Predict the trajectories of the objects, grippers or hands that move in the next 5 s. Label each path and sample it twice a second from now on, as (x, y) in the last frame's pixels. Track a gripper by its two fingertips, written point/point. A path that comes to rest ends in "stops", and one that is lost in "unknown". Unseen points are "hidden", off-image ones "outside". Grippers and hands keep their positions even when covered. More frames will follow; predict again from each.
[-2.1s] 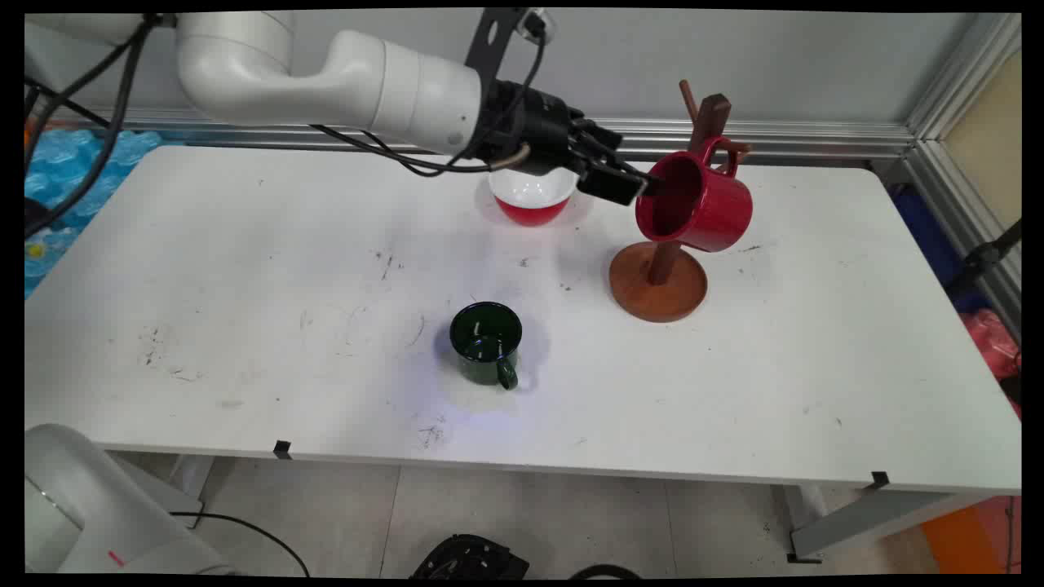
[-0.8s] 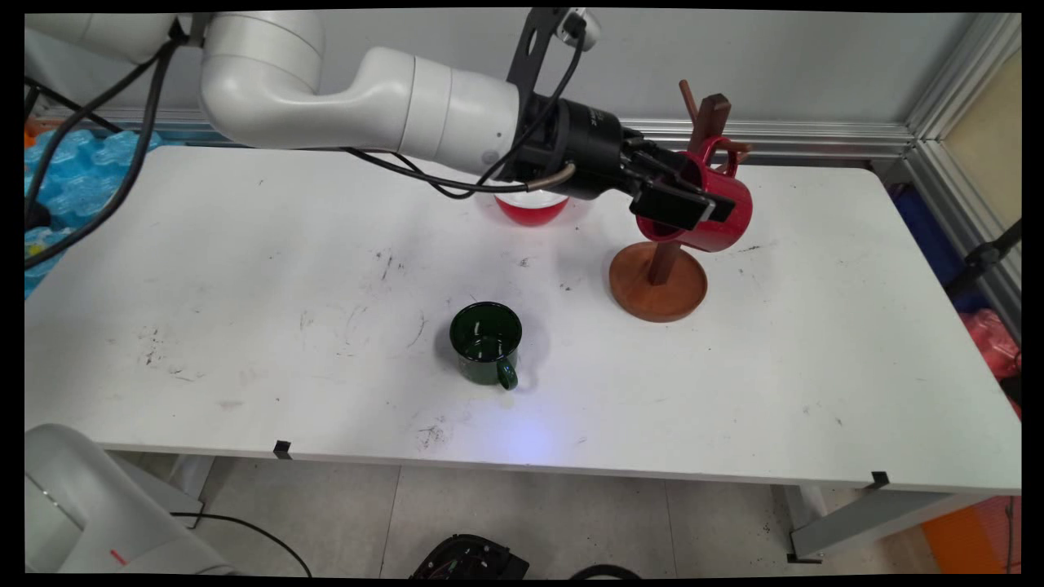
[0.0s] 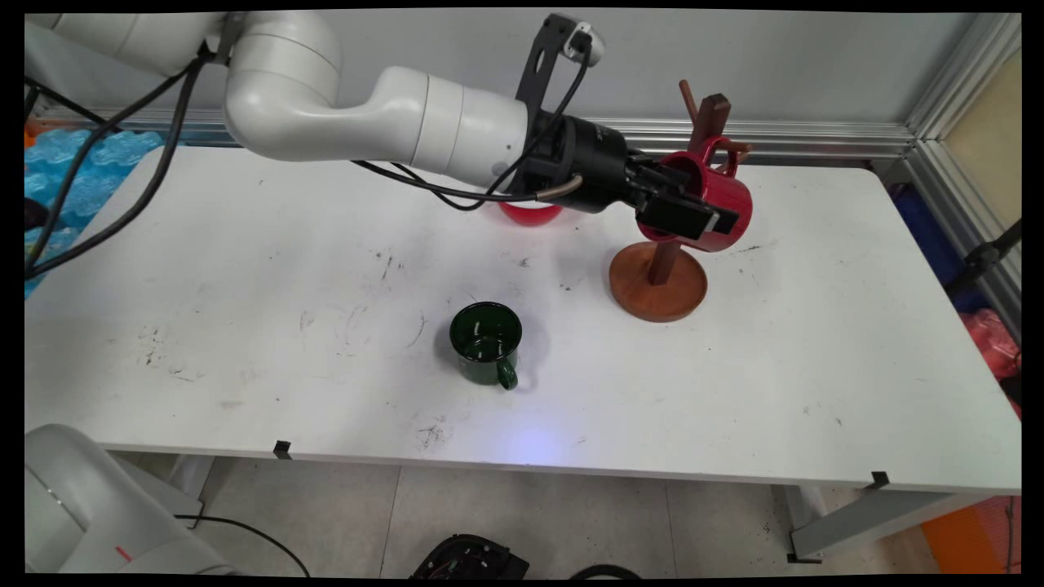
black robot gripper: (732, 223)/(708, 196) (728, 220)/(705, 194) (722, 223)/(700, 197) (716, 221)/(700, 202) (710, 218)/(701, 207) (708, 215)/(703, 209) (712, 210)/(707, 204) (716, 208)/(711, 202) (719, 211)/(714, 204) (725, 214)/(720, 207) (732, 212)/(728, 205)

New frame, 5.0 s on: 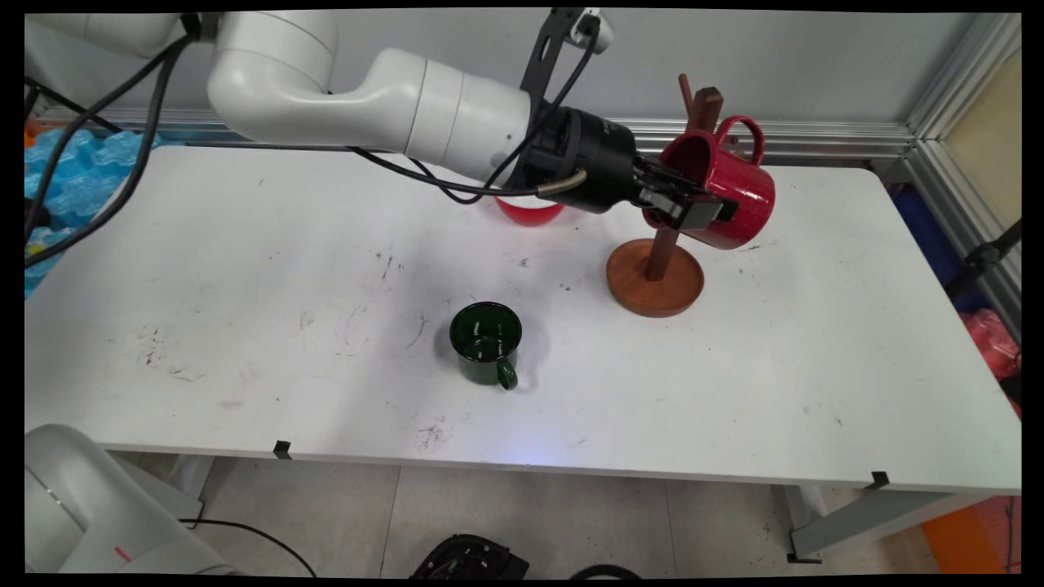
red mug: (713, 187) (716, 186) (701, 183) (689, 181) (680, 178) (639, 184) (601, 188) (566, 191) (534, 196) (511, 205) (493, 217)
black robot gripper: (732, 212)/(728, 205) (734, 212)/(729, 205) (718, 209)/(713, 203) (701, 209)/(697, 203) (686, 210)/(683, 204) (642, 215)/(640, 209) (604, 219)/(602, 212) (569, 221)/(568, 214) (536, 225)/(536, 219) (511, 234)/(511, 227) (493, 246)/(493, 240)

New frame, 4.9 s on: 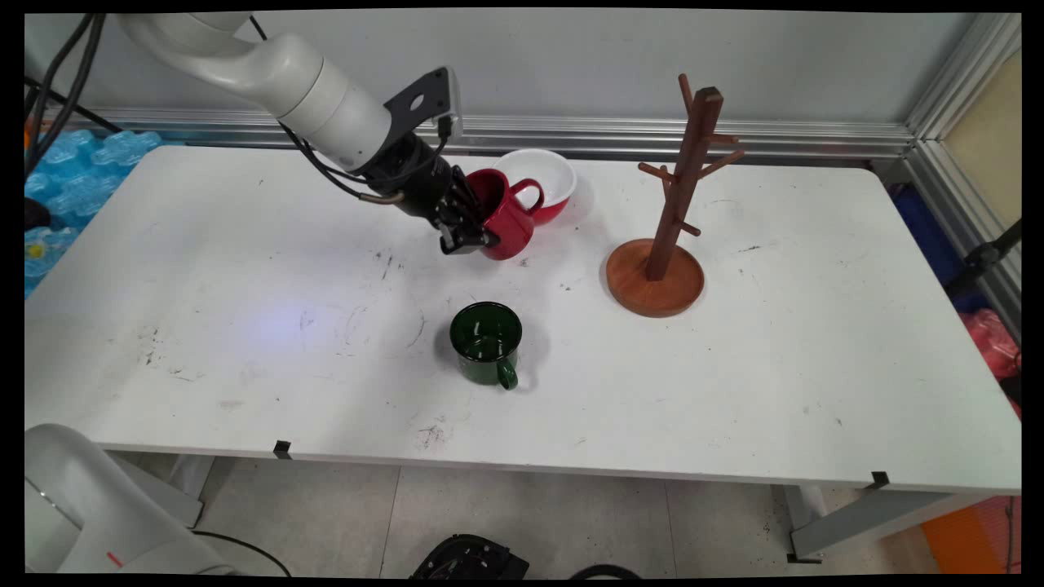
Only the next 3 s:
red mug: (496, 214) (486, 226) (478, 237) (469, 245) (461, 252) (456, 257) (456, 263)
black robot gripper: (496, 243)/(496, 236) (484, 255)/(484, 249) (474, 266)/(474, 259) (465, 274)/(465, 267) (457, 280)/(457, 274) (453, 286)/(453, 279) (452, 292)/(452, 278)

